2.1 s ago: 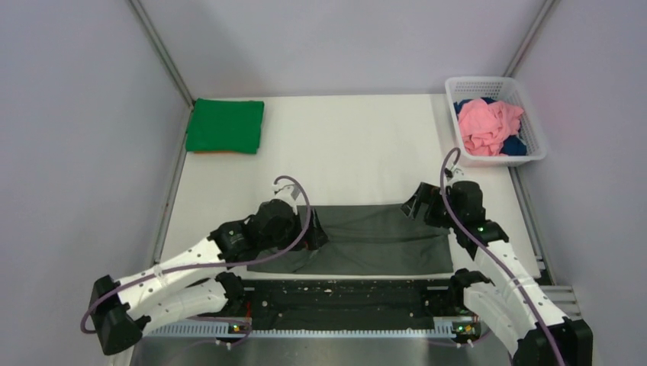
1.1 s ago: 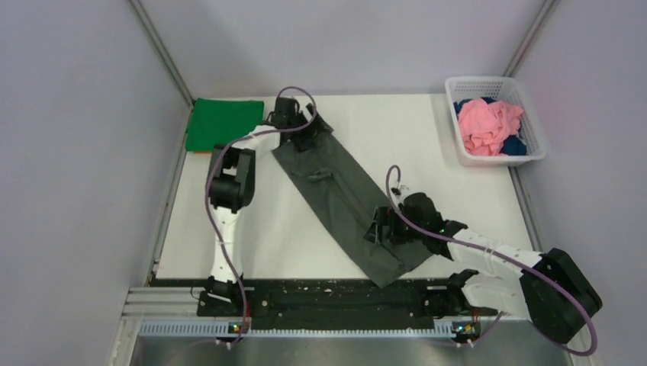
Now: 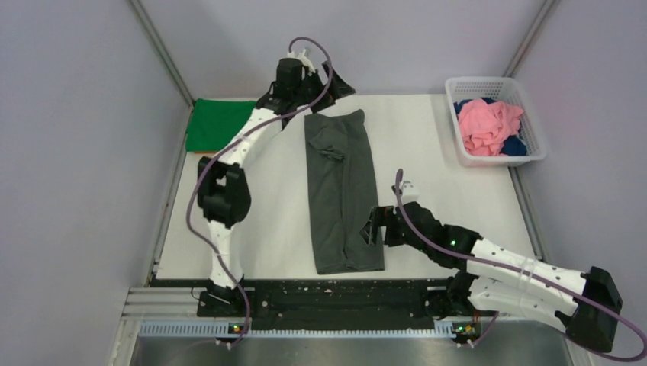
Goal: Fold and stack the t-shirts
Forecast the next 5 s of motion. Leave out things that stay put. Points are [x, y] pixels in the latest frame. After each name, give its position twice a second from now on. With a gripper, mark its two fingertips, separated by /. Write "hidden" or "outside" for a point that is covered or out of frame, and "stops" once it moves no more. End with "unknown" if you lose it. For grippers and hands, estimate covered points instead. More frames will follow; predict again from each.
dark grey t-shirt: [343, 192] [343, 192] [343, 192] [343, 193] [344, 195] [344, 184] [343, 174] [343, 168] stops
robot's left gripper: [336, 103]/[354, 92] [309, 233]/[333, 228] [312, 268]/[331, 264] [321, 271]/[321, 271] [321, 272]/[321, 272] [327, 233]/[327, 233] [321, 195]/[321, 195] [320, 178]/[320, 178] [314, 171]/[321, 168] [299, 188]/[321, 177] [308, 218]/[316, 214]
robot's right gripper: [360, 231]/[386, 227] [370, 255]/[394, 254] [373, 262]/[386, 263] [380, 265]/[380, 265] [379, 273]/[379, 273] [369, 237]/[369, 237] [370, 188]/[370, 188] [370, 171]/[370, 171] [364, 162]/[370, 164] [367, 170]/[388, 176] [374, 203]/[395, 210]

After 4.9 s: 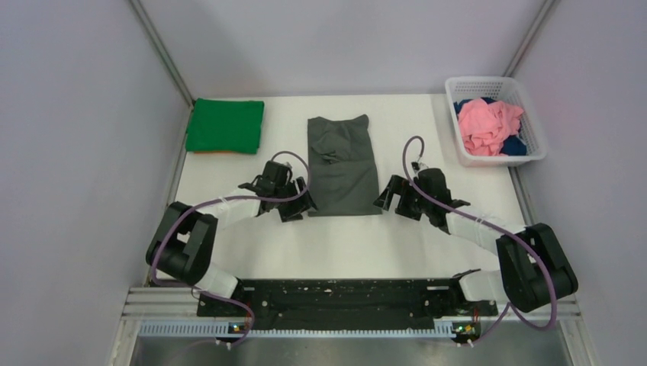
dark grey t-shirt: [343, 167] [343, 167] [343, 167] [343, 169] [346, 191] [347, 188] [345, 176] [345, 169] [345, 160] [346, 155] [347, 155]
robot's left gripper: [303, 217]/[318, 210] [314, 218]/[314, 218] [315, 216]/[315, 216] [312, 219]/[312, 219] [313, 251]/[313, 251] [317, 216]/[317, 216] [311, 170]/[311, 170] [312, 143]/[312, 143] [317, 133]/[317, 133] [306, 136]/[325, 128] [305, 136]/[326, 126]
robot's right gripper: [374, 203]/[395, 210] [373, 205]/[392, 211] [371, 209]/[382, 212] [375, 214]/[376, 214] [380, 245]/[381, 245] [379, 219]/[379, 219] [383, 174]/[383, 174] [382, 153]/[382, 153] [380, 143]/[380, 143] [371, 131]/[384, 137] [374, 144]/[394, 150]

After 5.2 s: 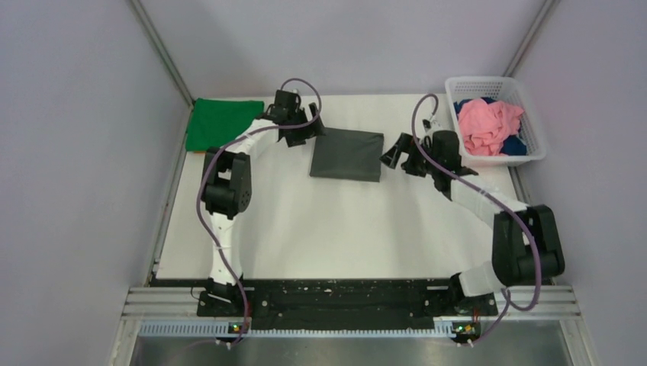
dark grey t-shirt: [347, 155] [348, 155] [347, 155] [320, 149] [297, 136] [273, 124] [252, 113] [243, 114] [235, 120] [230, 119] [226, 121]
robot's left gripper: [305, 143]/[326, 134] [314, 150]/[331, 144] [328, 149]/[328, 149] [294, 142]/[294, 142] [263, 114]/[263, 114] [240, 103]/[240, 103] [234, 89]/[234, 89] [215, 94]/[215, 94] [204, 112]/[204, 112] [199, 112]/[199, 112] [178, 115]/[205, 110]
robot's right gripper: [380, 158]/[401, 164] [393, 173]/[416, 179] [400, 172]/[425, 179] [404, 171]/[429, 178] [407, 172]/[432, 180] [406, 177]/[431, 185] stops

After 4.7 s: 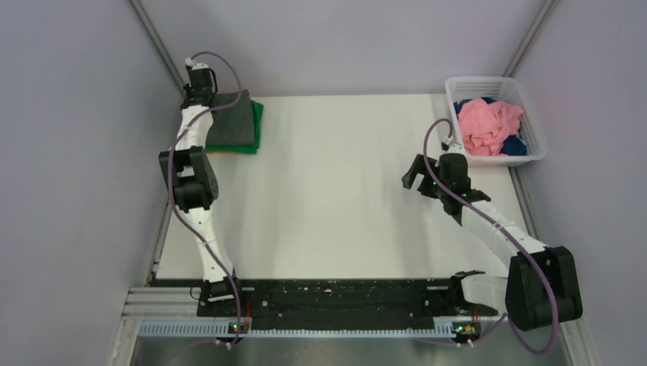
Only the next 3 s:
robot's left gripper: [192, 112]/[197, 112] [185, 116]/[211, 109] [219, 97]/[242, 86] [244, 101]/[260, 89] [252, 99]/[268, 87] [259, 103]/[276, 91] [283, 119]/[310, 114]

